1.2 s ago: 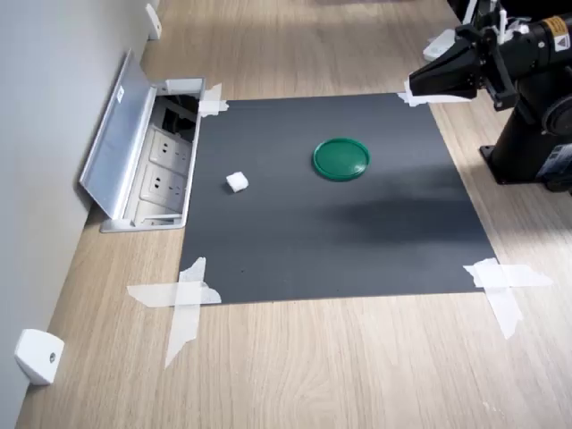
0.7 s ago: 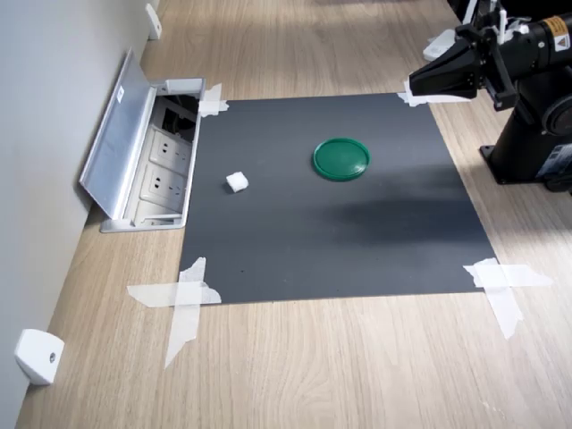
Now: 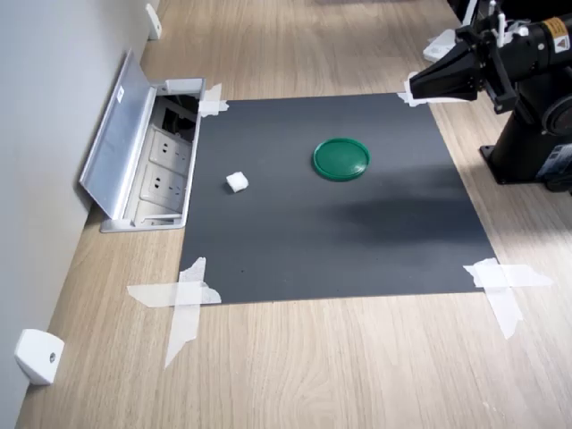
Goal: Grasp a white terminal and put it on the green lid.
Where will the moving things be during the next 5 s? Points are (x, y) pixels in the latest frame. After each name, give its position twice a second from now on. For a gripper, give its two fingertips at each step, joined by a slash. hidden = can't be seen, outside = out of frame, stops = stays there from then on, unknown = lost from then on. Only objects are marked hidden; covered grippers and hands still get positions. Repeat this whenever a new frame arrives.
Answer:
black robot gripper: (410, 85)/(412, 91) (390, 63)/(393, 69) (355, 62)/(360, 67) (315, 60)/(332, 73) (257, 60)/(289, 86) (238, 103)/(269, 128) (239, 141)/(269, 166) (219, 144)/(245, 170) (216, 153)/(241, 178) (225, 165)/(249, 189) (227, 173)/(248, 193)

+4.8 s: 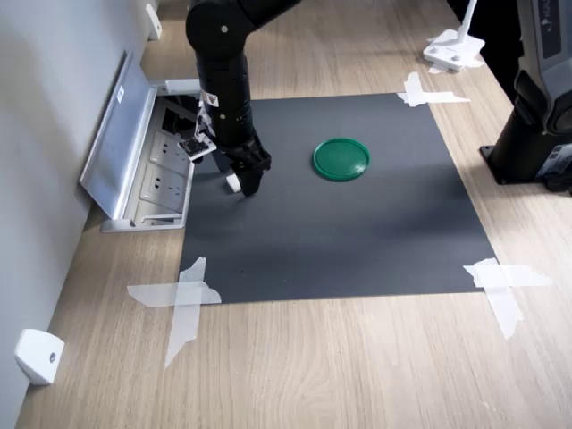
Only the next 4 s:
white terminal block: (237, 181) (236, 182) (241, 146) (324, 119) (351, 129) (343, 146) stops
black robot gripper: (225, 171)/(249, 194) (230, 176)/(245, 190) (236, 140)/(254, 154) (316, 116)/(337, 127) (343, 126)/(361, 137) (335, 143)/(353, 152) (326, 141)/(357, 158) (342, 72)/(355, 82) (380, 39)/(385, 46)

